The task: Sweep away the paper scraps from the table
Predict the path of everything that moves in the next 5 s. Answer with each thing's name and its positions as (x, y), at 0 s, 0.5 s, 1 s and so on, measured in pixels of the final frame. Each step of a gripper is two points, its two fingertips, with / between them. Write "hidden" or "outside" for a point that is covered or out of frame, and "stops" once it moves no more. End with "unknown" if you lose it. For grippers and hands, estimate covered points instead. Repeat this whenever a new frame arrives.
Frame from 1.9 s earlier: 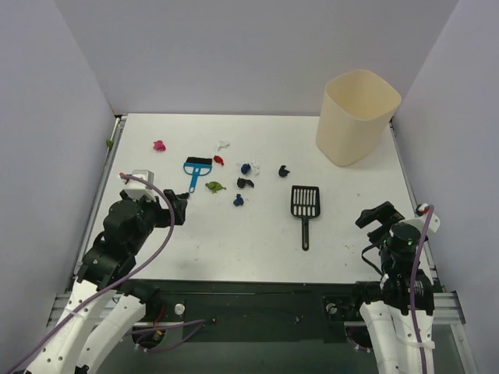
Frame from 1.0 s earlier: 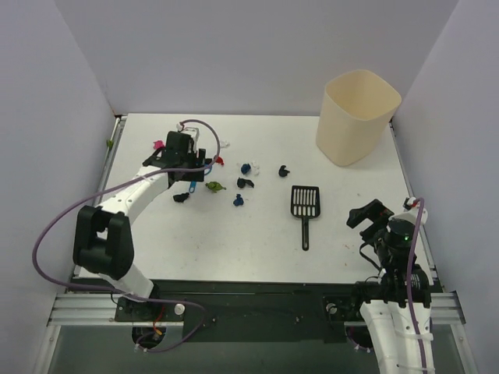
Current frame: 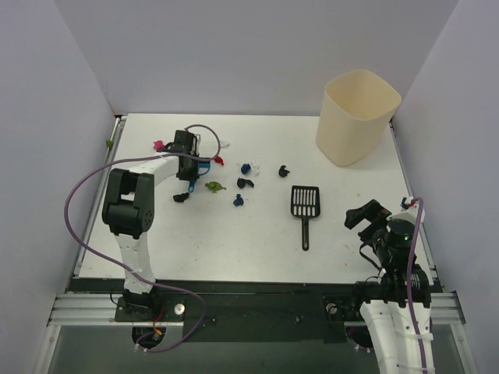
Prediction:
blue hand brush: (197, 169) (209, 154) (241, 192) (249, 197) (251, 196) (253, 198) (256, 197) (261, 193) (268, 184) (263, 166) (258, 156)
robot's left gripper: (191, 180)/(195, 180) (195, 164)/(199, 165) (228, 205)/(232, 206) (236, 209)/(239, 211) (236, 209)/(240, 212) (238, 212)/(242, 215) (238, 213)/(242, 216) (229, 199)/(246, 216) (225, 189)/(243, 199) (235, 174)/(245, 171) (221, 163)/(230, 155)
robot's right gripper: (348, 212)/(370, 226) (333, 209)/(354, 222) (295, 182)/(312, 192) (256, 190)/(271, 200) (273, 172)/(289, 183) (247, 196)/(260, 201) (252, 201)/(252, 201) (264, 191)/(265, 191) (273, 181)/(273, 182) (270, 173)/(270, 174) (262, 156)/(262, 156)

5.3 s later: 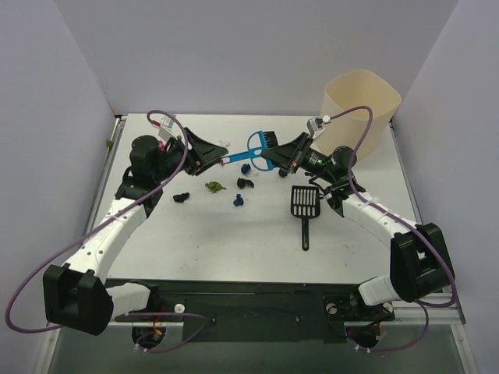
blue hand brush: (256, 153) (248, 158) (247, 157) (237, 160) (223, 164) (201, 176) (201, 180) (213, 182) (241, 175) (258, 187) (254, 200)
black slotted scoop: (305, 212) (305, 212) (305, 212) (305, 212) (305, 212) (305, 212) (305, 212) (304, 212) (297, 216) (270, 228) (270, 228)
robot's left gripper: (219, 158)/(226, 149) (230, 160)/(234, 151) (233, 165)/(234, 160) (233, 160)/(234, 159) (213, 168)/(214, 167) (193, 178)/(195, 178) (191, 186)/(193, 187) (200, 188)/(202, 189) (231, 173)/(232, 173) (252, 188)/(253, 189) (248, 197)/(250, 198)
robot's right gripper: (261, 154)/(261, 154) (251, 160)/(251, 160) (252, 159)/(252, 159) (253, 155)/(254, 157) (285, 164)/(298, 173) (301, 220)/(326, 221) (307, 235)/(327, 237) (300, 235)/(314, 236) (296, 239)/(300, 239) (274, 254)/(288, 250) (274, 249)/(291, 244)

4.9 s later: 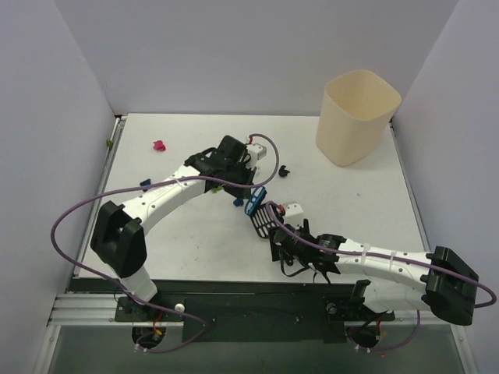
blue hand brush: (253, 199) (255, 204) (255, 204) (255, 204) (255, 203) (246, 191) (223, 159) hidden hidden hidden (198, 158)
pink paper scrap: (159, 146) (159, 146) (159, 146) (159, 146) (159, 146) (159, 146) (159, 146) (159, 146) (159, 146) hidden (218, 174)
robot's left gripper: (248, 195)/(249, 196) (250, 200)/(251, 201) (250, 200)/(251, 201) (250, 200)/(251, 201) (250, 200)/(252, 201) (244, 191)/(246, 192) (196, 158)/(198, 158) (134, 143)/(136, 143) (143, 144)/(145, 145) (167, 145)/(169, 146) (190, 153)/(191, 154)
robot's right gripper: (273, 249)/(290, 244) (273, 248)/(293, 242) (281, 235)/(303, 228) (279, 245)/(293, 238) (285, 242)/(288, 241) (285, 241)/(289, 240) (281, 238)/(285, 236) stops

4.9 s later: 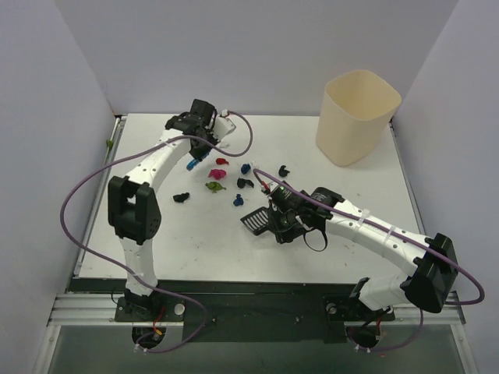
blue hand brush: (198, 158) hidden (146, 180) (198, 177) (184, 150) hidden hidden (224, 155) (224, 150) hidden hidden
black slotted scoop: (266, 223) (265, 224) (266, 225) (267, 225) (269, 225) (270, 225) (271, 225) (271, 224) (278, 221) (308, 206) (326, 195)
red paper scrap: (222, 161) (222, 161) (222, 161) (222, 161) (222, 161) (222, 161) (222, 162) (221, 165) (221, 175) stops
blue paper scrap: hidden (146, 185) (149, 186) (206, 189) (211, 191) stops
black paper scrap: (181, 198) (181, 198) (182, 198) (202, 203) stops
white paper scrap: (223, 145) (223, 145) (223, 145) (223, 145) (223, 145) (223, 145) (224, 148) (228, 164) (232, 174) stops
robot's left gripper: (196, 155)/(198, 156) (130, 159)/(132, 159) (143, 178)/(145, 178) (198, 171)/(199, 172) (185, 141)/(187, 141) (202, 121)/(203, 122) (218, 130)/(219, 132) (228, 157)/(228, 159) (227, 143)/(228, 145) (247, 141)/(248, 143) (246, 163)/(246, 164)
robot's right gripper: (278, 240)/(282, 238) (277, 241)/(281, 239) (279, 243)/(283, 241) (281, 243)/(285, 242) (283, 244)/(286, 242) (284, 245)/(288, 243) (284, 244)/(287, 243) (284, 244)/(287, 242) (287, 241)/(291, 239) (315, 223)/(319, 223) (332, 206)/(336, 207)

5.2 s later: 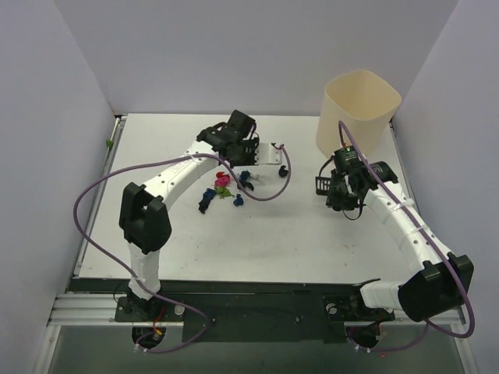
blue hand brush: hidden hidden (296, 148) (277, 165) (243, 171) (213, 147) (202, 145) (205, 154) (220, 167) (235, 180) (244, 184)
black slotted scoop: (334, 190) (336, 190) (341, 191) (339, 196) (332, 198) (295, 206) (272, 212) (259, 216) (257, 213) (256, 210) (257, 209)
pink paper scrap: (222, 181) (222, 181) (222, 181) (222, 181) (219, 181) (217, 182) (217, 182) (217, 182) (221, 191) (225, 199) (226, 205)
red paper scrap: (221, 175) (221, 175) (221, 175) hidden (218, 174) (214, 173) (214, 173) (214, 174) (222, 184) (229, 194) (232, 201)
green paper scrap: (223, 192) (223, 192) (223, 192) (223, 192) (223, 192) (223, 192) (223, 192) (223, 193) (222, 202) (222, 211) (218, 217)
blue paper scrap: (209, 194) (209, 194) (209, 194) (209, 194) (209, 194) (209, 194) (209, 194) (209, 194) (210, 199) (210, 204) (210, 206)
blue paper scrap: (238, 200) (238, 200) (238, 200) (238, 200) (238, 200) (238, 200) (238, 200) (238, 200) hidden hidden (252, 204)
black paper scrap: (245, 185) (245, 185) (245, 185) (241, 185) (231, 186) (229, 186) (229, 186) (230, 187) (234, 194) (239, 201) (244, 206)
black paper scrap: (284, 171) (284, 171) (284, 171) (273, 176) (243, 190) (242, 192) (242, 192) (242, 192) hidden hidden hidden
white paper scrap: (256, 178) (256, 178) (256, 178) (256, 178) hidden (242, 182) (242, 182) (242, 182) hidden hidden hidden
robot's left gripper: (244, 158)/(244, 160) (276, 115)/(278, 115) (292, 150)/(294, 149) (277, 163)/(278, 162) (233, 167)/(235, 167) (215, 144)/(217, 144) (191, 137)/(192, 138) (207, 149)/(208, 150) (228, 168)/(229, 169) (237, 176)/(237, 177) (245, 180)/(246, 181)
robot's right gripper: (330, 206)/(334, 207) (333, 208)/(337, 209) (338, 211)/(342, 212) (337, 216)/(341, 217) (330, 217)/(335, 218) (302, 223)/(306, 223) (273, 230)/(277, 228) (271, 234)/(275, 232) (269, 227)/(272, 225) (268, 226)/(272, 224) (267, 223)/(271, 221)

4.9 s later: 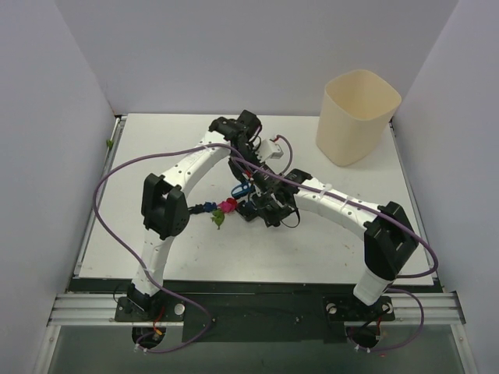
blue hand brush: (242, 187) (249, 177) (239, 163) (200, 159) (196, 174) (198, 177) (199, 175) stops
black slotted scoop: (256, 209) (259, 209) (265, 200) (272, 168) (308, 129) (334, 107) (347, 95) (356, 88) (360, 68) (362, 76) (367, 88)
blue paper scrap: (252, 205) (254, 203) (261, 193) (267, 161) (308, 121) (336, 102) (346, 95) hidden hidden hidden hidden
black paper scrap: (244, 207) (246, 203) (252, 194) (258, 162) (298, 122) (326, 101) (337, 93) hidden hidden hidden hidden
white paper scrap: hidden hidden (261, 184) (266, 152) (308, 112) hidden hidden hidden hidden hidden hidden
white paper scrap: hidden hidden hidden (272, 149) (314, 110) hidden hidden hidden hidden hidden hidden
robot's left gripper: (243, 180)/(244, 182) (246, 171)/(247, 172) (235, 158)/(237, 159) (196, 157)/(198, 158) (191, 173)/(193, 174) (194, 180)/(196, 181) (192, 172)/(195, 172) stops
robot's right gripper: (268, 224)/(271, 223) (271, 227)/(274, 225) (276, 221)/(280, 219) (282, 192)/(286, 191) (312, 153)/(317, 153) (339, 130)/(344, 131) (340, 115)/(344, 117) (348, 108)/(348, 112) (353, 79)/(352, 82) (355, 85)/(353, 89) (358, 98)/(355, 101)

